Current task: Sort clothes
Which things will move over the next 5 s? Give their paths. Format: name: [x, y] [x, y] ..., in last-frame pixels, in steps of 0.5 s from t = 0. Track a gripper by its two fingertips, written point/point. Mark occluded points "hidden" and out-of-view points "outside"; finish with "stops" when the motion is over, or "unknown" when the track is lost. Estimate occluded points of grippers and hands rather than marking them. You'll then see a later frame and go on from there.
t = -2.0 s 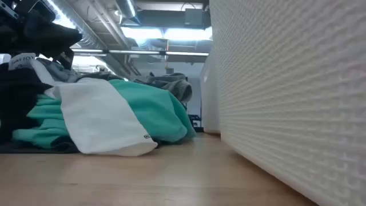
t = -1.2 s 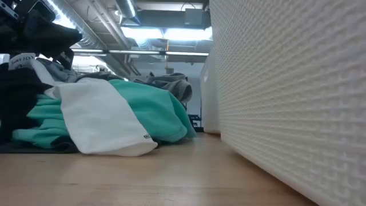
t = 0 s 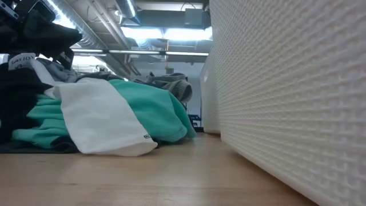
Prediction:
robot's left gripper: [81, 38]/[79, 36] [83, 22]/[81, 19] outside outside [97, 5]/[97, 4] [110, 12]/[110, 11] [107, 16]/[111, 10] [80, 51]/[89, 48] [62, 74]/[73, 73] [77, 97]/[87, 96] [96, 82]/[97, 82]
robot's right gripper: [300, 47]/[296, 49] [298, 46]/[294, 48] [297, 42]/[294, 45] [312, 6]/[308, 10] outside outside outside/[294, 1] [295, 5]/[293, 8] [294, 8]/[292, 10] [292, 12]/[290, 15] [292, 12]/[290, 15]

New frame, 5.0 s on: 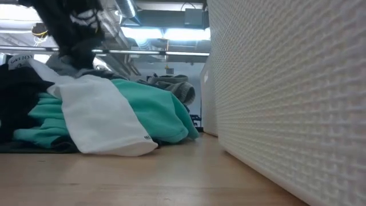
blue-gray garment: [88, 77] [119, 54] [154, 34] [181, 26] [205, 25] [218, 49] [222, 65] hidden hidden hidden hidden
robot's left gripper: [96, 82]/[97, 82] [123, 27]/[125, 27] outside outside outside [224, 6]/[226, 5] [222, 36]/[226, 35] [208, 36]/[215, 31] [182, 29]/[188, 24] [156, 22]/[159, 14] [91, 45]/[96, 37]
robot's right gripper: [292, 12]/[290, 15] [292, 13]/[290, 16] [292, 13]/[290, 15] [292, 13]/[290, 16] [292, 13]/[290, 16] [292, 14]/[290, 16] [292, 16]/[290, 18] [292, 16]/[290, 18] [292, 17]/[290, 20] [292, 21]/[290, 23] [292, 21]/[290, 23]

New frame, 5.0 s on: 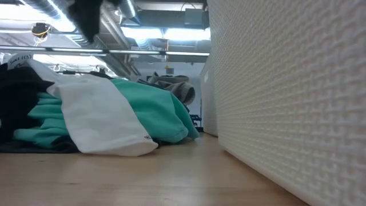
white sock: [96, 113] [96, 113] [96, 113] [115, 91] [133, 70] [152, 49] [169, 43] [182, 38] [179, 40] [180, 30] [181, 19]
black garment: [18, 97] [18, 97] [18, 97] [46, 82] [73, 68] [100, 53] [121, 48] [137, 44] [137, 46] [141, 49] [146, 52]
green garment: [105, 113] [105, 113] [105, 113] [104, 112] [103, 111] [102, 110] [101, 109] stops
robot's left gripper: [91, 45]/[96, 37] [66, 78]/[69, 75] [66, 84]/[66, 81] [79, 60]/[79, 60] [121, 8]/[121, 8] outside outside outside outside stops
robot's right gripper: [292, 21]/[290, 23] [291, 22]/[289, 24] [291, 22]/[289, 25] [290, 23]/[289, 25] [290, 23]/[288, 26] [290, 22]/[288, 24] outside outside outside/[198, 9] [178, 1]/[176, 11] [172, 11]/[172, 11]

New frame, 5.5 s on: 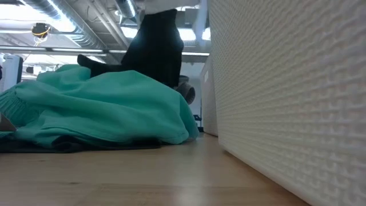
black garment: [150, 55] [156, 60] [174, 82] [188, 103] [188, 106] stops
green garment: [100, 108] [100, 107] [95, 106] [88, 105] stops
robot's left gripper: [157, 1]/outside [154, 5]/[154, 4] [152, 8]/[152, 8] [152, 8]/[153, 7] [152, 8]/[153, 7] [152, 10]/[153, 9] [141, 31]/[144, 27] [119, 58]/[126, 57] [103, 83]/[109, 86] [108, 88]/[113, 89] [104, 97]/[110, 98]
robot's right gripper: outside outside outside [256, 22]/[257, 21] [253, 34]/[258, 34] [261, 29]/[266, 30] stops

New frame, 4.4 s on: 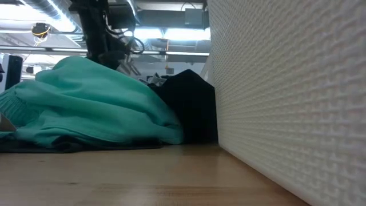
gray and white patterned garment: [143, 97] [143, 97] [143, 97] [143, 97] [146, 75] [150, 53] [152, 38] [154, 35] [157, 36] [169, 36] [181, 37]
robot's left gripper: [106, 88]/[111, 89] [104, 94]/[110, 95] [107, 97]/[111, 99] [108, 95]/[109, 95] [127, 47]/[128, 47] [145, 8]/[145, 7] outside outside outside outside outside
robot's right gripper: [260, 27]/[263, 30] [260, 27]/[263, 30] [260, 27]/[263, 30] [260, 27]/[264, 30] [259, 27]/[263, 30] [240, 5]/[243, 12] outside/[199, 1] outside outside outside outside

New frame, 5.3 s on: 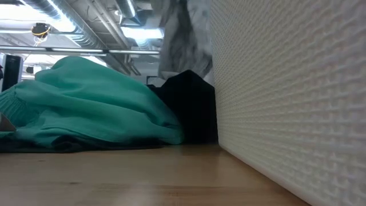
robot's left gripper: outside [138, 16]/[139, 12] [131, 37]/[132, 35] [133, 50]/[135, 48] [134, 53]/[136, 50] [134, 53]/[135, 50] [121, 74]/[124, 73] [119, 88]/[121, 86] [106, 85]/[112, 87] [101, 102]/[106, 103] [102, 104]/[106, 105]
robot's right gripper: outside outside outside [258, 32]/[259, 32] [261, 54]/[263, 53] [263, 33]/[267, 36] [264, 18]/[267, 25] stops

